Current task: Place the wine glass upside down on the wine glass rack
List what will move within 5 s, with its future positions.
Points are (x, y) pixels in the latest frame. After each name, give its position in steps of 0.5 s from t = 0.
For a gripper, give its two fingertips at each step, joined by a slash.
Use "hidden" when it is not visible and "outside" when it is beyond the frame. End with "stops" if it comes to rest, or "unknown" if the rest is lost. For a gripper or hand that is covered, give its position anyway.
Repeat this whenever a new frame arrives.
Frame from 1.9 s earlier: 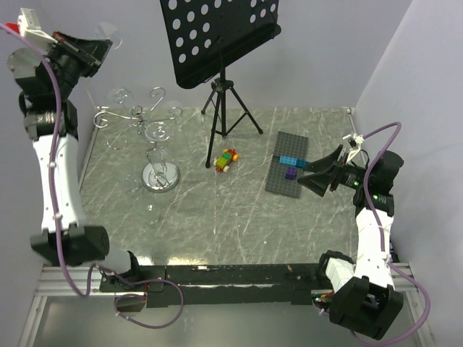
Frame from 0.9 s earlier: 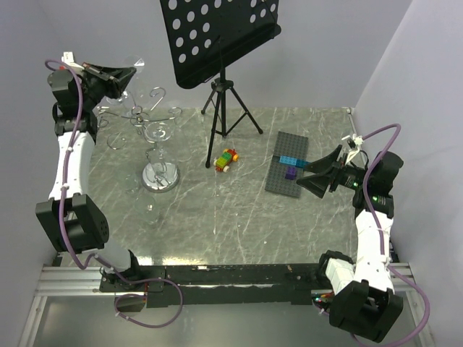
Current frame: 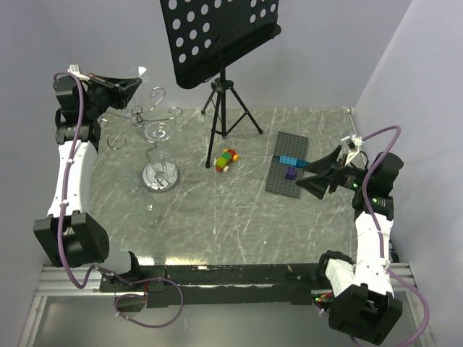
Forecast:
clear wine glass: (144, 95) (152, 100) (156, 102) (162, 102) (165, 97) (161, 95) (157, 97) (156, 100) (157, 105) (160, 112) (161, 113)
robot's left gripper: (139, 79)/(139, 79) (149, 82)/(149, 82) (152, 85)/(152, 85) (158, 86)/(158, 86) (162, 79)/(162, 79) (157, 75)/(157, 75) (151, 78)/(151, 75) (149, 81)/(148, 74) (147, 84)/(144, 73) (141, 91)/(139, 71) (141, 97)/(140, 76)

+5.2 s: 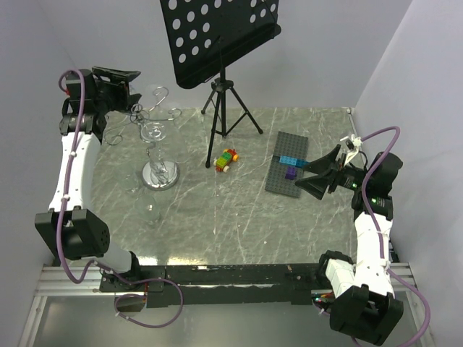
robot's left gripper: (139, 93)/(137, 72) (129, 94)/(127, 71) (122, 89)/(119, 65) (121, 88)/(118, 64) (120, 87)/(117, 63) (119, 84)/(116, 60) (120, 80)/(121, 58) (127, 85)/(131, 70) (123, 97)/(129, 87) (117, 111)/(126, 104) (106, 132)/(124, 126)

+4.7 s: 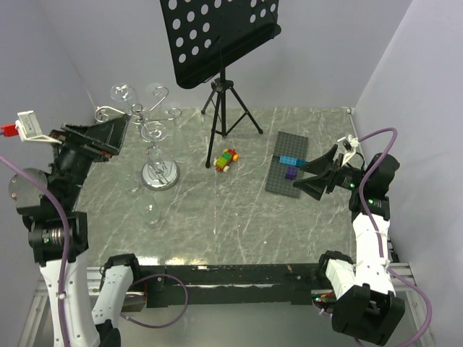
robot's left gripper: (110, 118)/(124, 112) (109, 144)/(127, 136) (115, 167)/(135, 160) (105, 173)/(126, 162) (95, 172)/(116, 160) (88, 170)/(110, 157) (88, 169)/(110, 157) (90, 169)/(112, 158) (87, 171)/(109, 158) (74, 188)/(95, 170) (63, 203)/(83, 184)
robot's right gripper: (293, 183)/(299, 167) (293, 183)/(299, 167) (288, 187)/(293, 169) (260, 183)/(252, 162) (238, 175)/(224, 162) (235, 156)/(218, 145) (251, 160)/(228, 141) (238, 158)/(226, 120) (216, 212)/(206, 180) (182, 224)/(170, 203) (156, 219)/(149, 206)

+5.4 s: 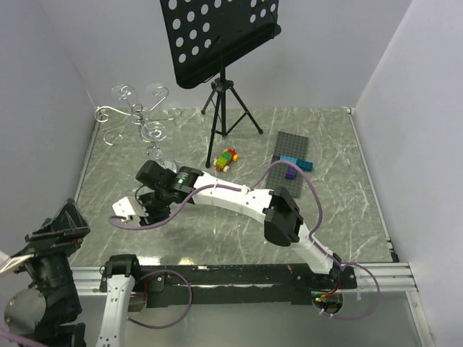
clear wine glass: (148, 209) (148, 209) (148, 209) (164, 215) (189, 216) (225, 199) (245, 180) (254, 174) (263, 169) stops
robot's left gripper: (48, 217)/(66, 197) (43, 221)/(62, 201) (44, 221)/(62, 201) (46, 219)/(66, 201) (75, 201)/(94, 192) (139, 168)/(152, 165) (150, 147)/(159, 147) (204, 158)/(216, 160) (233, 171)/(251, 167) (238, 176)/(251, 172) (243, 178)/(252, 175)
robot's right gripper: (151, 224)/(145, 211) (150, 222)/(145, 210) (150, 221)/(147, 215) (153, 221)/(152, 219) (191, 232)/(190, 231) (235, 197)/(235, 196) (256, 181)/(256, 179) (268, 175)/(268, 174) (272, 174)/(273, 173) stops

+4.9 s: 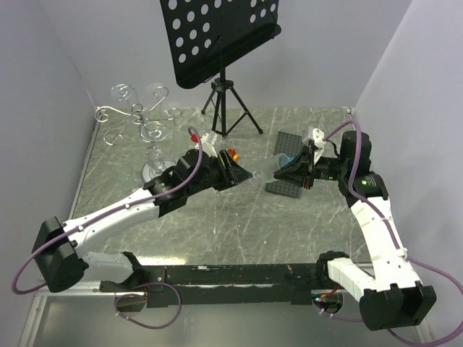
clear wine glass: (263, 171) (263, 171) (263, 171) (263, 171) (258, 175) (236, 168) (200, 150) (159, 133) (129, 113) (99, 92) hidden
robot's left gripper: (242, 177)/(251, 174) (248, 177)/(253, 176) (250, 173)/(252, 173) (251, 172)/(252, 172) (247, 176)/(247, 176) (232, 177)/(232, 177) (198, 147)/(198, 147) (139, 127)/(139, 127) (109, 112)/(109, 112) (69, 87)/(69, 87) (30, 108)/(30, 108)
robot's right gripper: (274, 175)/(274, 173) (274, 175)/(274, 174) (274, 176)/(274, 174) (274, 177)/(274, 175) (273, 189)/(274, 171) (281, 192)/(281, 171) (283, 188)/(284, 167) stops

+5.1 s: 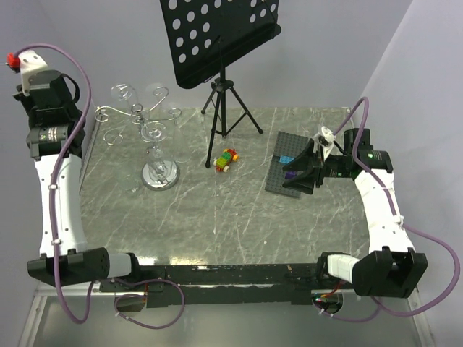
clear wine glass: hidden hidden (113, 133) (117, 132) (115, 126) (118, 120) (129, 118) (136, 123) (140, 124) (145, 125) (148, 127)
robot's left gripper: (32, 111)/(32, 111) (55, 132)/(55, 132) (82, 136)/(82, 136) (82, 135)/(82, 135) (76, 128)/(76, 128) (88, 123)/(88, 123) (97, 117)/(97, 117) (104, 116)/(104, 116) (108, 112)/(108, 112) (112, 109)/(112, 109) (115, 106)/(115, 106)
robot's right gripper: (282, 184)/(283, 168) (285, 180)/(285, 162) (285, 181)/(285, 162) stops

